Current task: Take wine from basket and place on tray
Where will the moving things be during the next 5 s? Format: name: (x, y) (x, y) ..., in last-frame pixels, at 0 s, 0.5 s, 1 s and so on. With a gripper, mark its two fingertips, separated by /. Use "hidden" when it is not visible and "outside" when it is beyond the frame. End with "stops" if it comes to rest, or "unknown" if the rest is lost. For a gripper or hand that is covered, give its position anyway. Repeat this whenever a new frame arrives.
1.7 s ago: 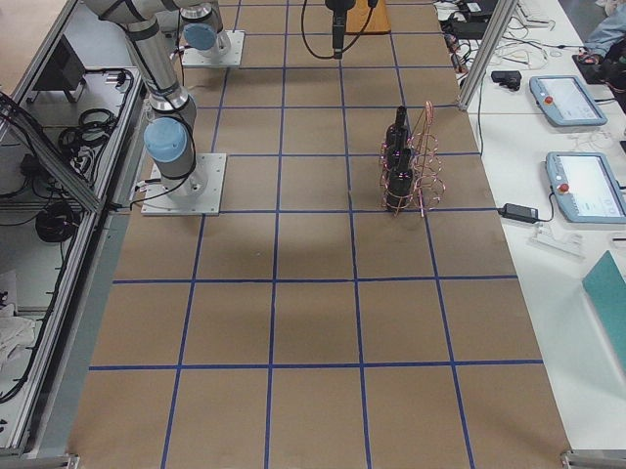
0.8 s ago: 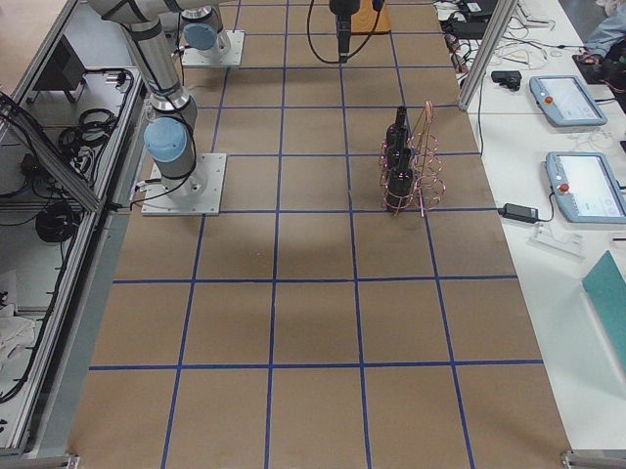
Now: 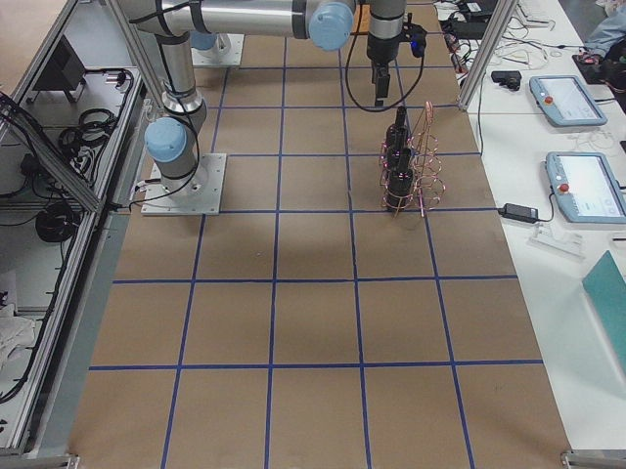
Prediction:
dark wine bottle: (398, 163) (398, 163) (398, 163) (398, 163) (398, 163) (398, 163) (398, 162) (399, 155) (395, 140) (355, 114) (324, 100)
robot's right gripper: (376, 83)/(379, 104) (391, 109)/(396, 130) (393, 120)/(398, 139) (394, 128)/(397, 139) (396, 134)/(399, 144) (400, 133)/(401, 143) (402, 134)/(404, 144) (403, 131)/(404, 140) (395, 101)/(396, 109) (356, 75)/(356, 83) (320, 66)/(319, 73)

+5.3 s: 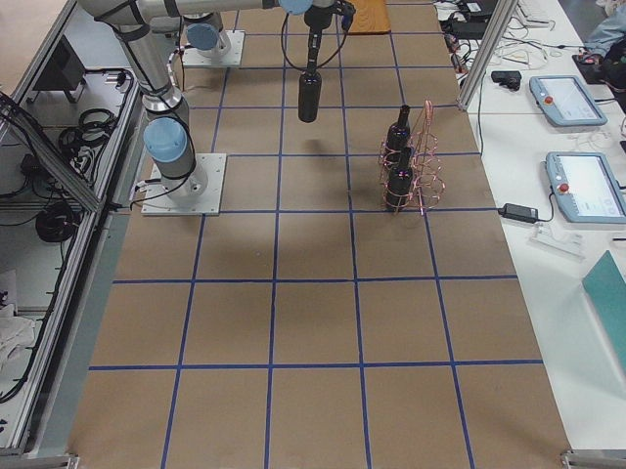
dark wine bottle: (309, 93) (309, 81) (309, 69) (309, 60) (307, 54) (306, 49) stops
robot's right gripper: (312, 59)/(311, 66) (311, 50)/(310, 56) (305, 41)/(304, 46) (308, 25)/(307, 30) (303, 21)/(302, 26) (304, 22)/(303, 27) (308, 25)/(307, 30) (307, 17)/(305, 28) (314, 4)/(312, 19) (324, 13)/(323, 30) (321, 26)/(320, 45)

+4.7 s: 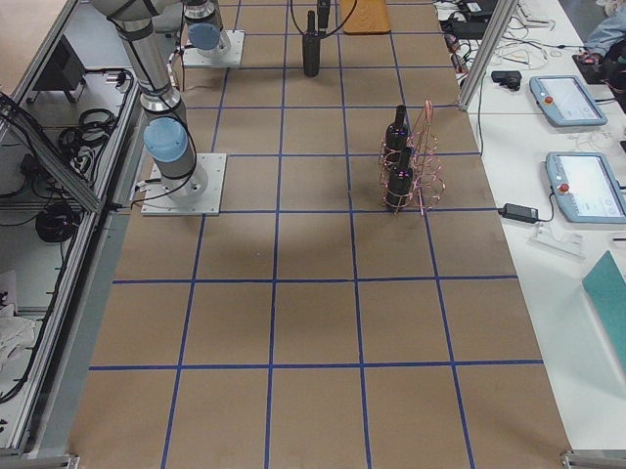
dark wine bottle: (311, 50) (311, 50) (311, 50) (311, 50) (313, 49) (320, 43) (341, 23) (355, 9) (363, 1) stops
robot's left gripper: outside outside/(322, 5) (313, 8)/(310, 20) (310, 15)/(308, 26) (310, 21)/(309, 26) (314, 17)/(314, 22) outside outside outside outside outside
robot's right gripper: (320, 21)/(320, 39) (327, 30)/(327, 47) (333, 29)/(333, 46) stops

